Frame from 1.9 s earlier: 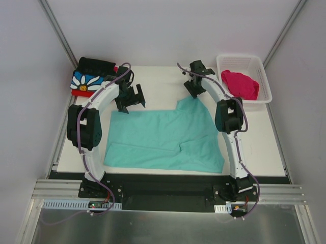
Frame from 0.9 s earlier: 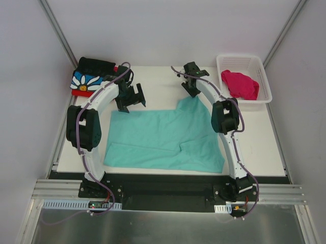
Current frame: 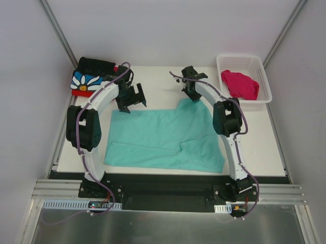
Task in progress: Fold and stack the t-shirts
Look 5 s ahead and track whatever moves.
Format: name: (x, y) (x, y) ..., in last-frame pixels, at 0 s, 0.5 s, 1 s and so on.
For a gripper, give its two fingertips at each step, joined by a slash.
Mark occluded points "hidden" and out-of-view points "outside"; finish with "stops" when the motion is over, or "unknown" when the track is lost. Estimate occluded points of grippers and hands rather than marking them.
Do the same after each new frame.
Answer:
robot's left gripper: (130, 112)/(146, 106) (130, 116)/(146, 110) (131, 119)/(146, 113) (131, 120)/(146, 113) (131, 120)/(146, 113) (131, 119)/(146, 113) (131, 118)/(146, 112) (131, 118)/(146, 112) (131, 119)/(146, 112) (111, 106)/(124, 98) (107, 111)/(115, 107)
robot's right gripper: (198, 100)/(198, 100) (199, 96)/(199, 96) (197, 111)/(197, 111) (196, 113)/(197, 112) (194, 108)/(195, 107) (193, 121)/(193, 121) (191, 128)/(192, 128) stops

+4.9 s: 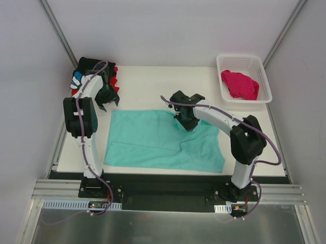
teal t-shirt: (165, 140) (165, 140) (165, 140) (165, 140) (165, 140) (165, 139) (166, 138) (166, 137) (164, 143) (163, 144) (163, 147)
robot's left gripper: (106, 110)/(116, 106) (108, 112)/(115, 108) (112, 110)/(115, 109) (113, 112)/(114, 112) (111, 108)/(111, 108) (116, 104)/(116, 104) (114, 107)/(114, 107) (111, 106)/(111, 105) (110, 111)/(111, 111) (110, 111)/(110, 111) (110, 115)/(110, 115)
robot's right gripper: (191, 130)/(191, 130) (192, 129)/(192, 129) (192, 130)/(192, 130) (192, 129)/(192, 129) (202, 123)/(202, 123) (207, 112)/(207, 112) (211, 107)/(211, 107) (214, 106)/(214, 106) (210, 127)/(210, 127) (211, 130)/(211, 130) (215, 137)/(215, 137)

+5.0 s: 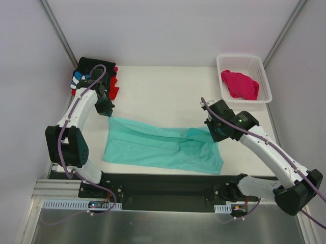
robot's left gripper: (110, 115)/(110, 115) (109, 118)/(110, 118) (107, 119)/(107, 119) (107, 119)/(108, 119) (108, 119)/(108, 119) (108, 120)/(109, 120) (108, 120)/(108, 120) (108, 123)/(108, 123) (108, 129)/(109, 129) (108, 143)/(108, 143) (100, 145)/(101, 145)
robot's right gripper: (216, 137)/(216, 137) (219, 141)/(219, 141) (216, 148)/(216, 148) (209, 154)/(209, 154) (205, 161)/(205, 161) (206, 166)/(206, 166) stops

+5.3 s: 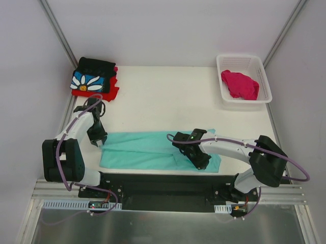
robot's left gripper: (96, 145)/(101, 144) (91, 142)/(109, 135) (102, 142)/(120, 137) stops
robot's right gripper: (204, 168)/(204, 168) (193, 162)/(204, 154) (184, 158)/(196, 153) (183, 163)/(193, 159) (187, 169)/(198, 163) (176, 161)/(187, 156) (167, 163)/(176, 157) (170, 155)/(170, 155) (178, 161)/(178, 161) (176, 160)/(176, 160) (178, 160)/(178, 160)

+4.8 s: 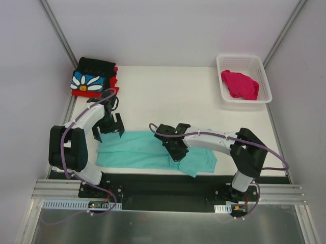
robot's right gripper: (178, 160)/(178, 160) (176, 161)/(176, 161) (172, 163)/(173, 162) (171, 164)/(173, 163) (167, 168)/(170, 166) (165, 167)/(169, 166) (172, 165)/(176, 164) (170, 165)/(174, 164) (166, 164)/(169, 163) (173, 163)/(175, 163) (173, 163)/(176, 162)

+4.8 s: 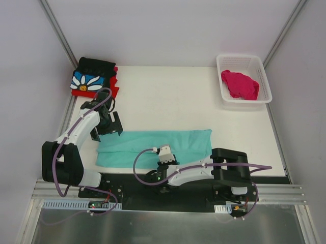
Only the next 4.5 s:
robot's left gripper: (100, 140)/(118, 135) (100, 140)/(118, 135) (100, 141)/(118, 136) (99, 141)/(118, 136) (99, 141)/(118, 136) (99, 140)/(118, 135) (101, 142)/(119, 137) (99, 151)/(115, 146) (100, 148)/(111, 144) (106, 149)/(108, 149)
robot's right gripper: (174, 163)/(177, 163) (169, 163)/(171, 162) (169, 164)/(171, 163) (174, 163)/(177, 162) (174, 160)/(174, 160) (173, 156)/(173, 156) (170, 161)/(170, 161) (178, 158)/(178, 158) stops

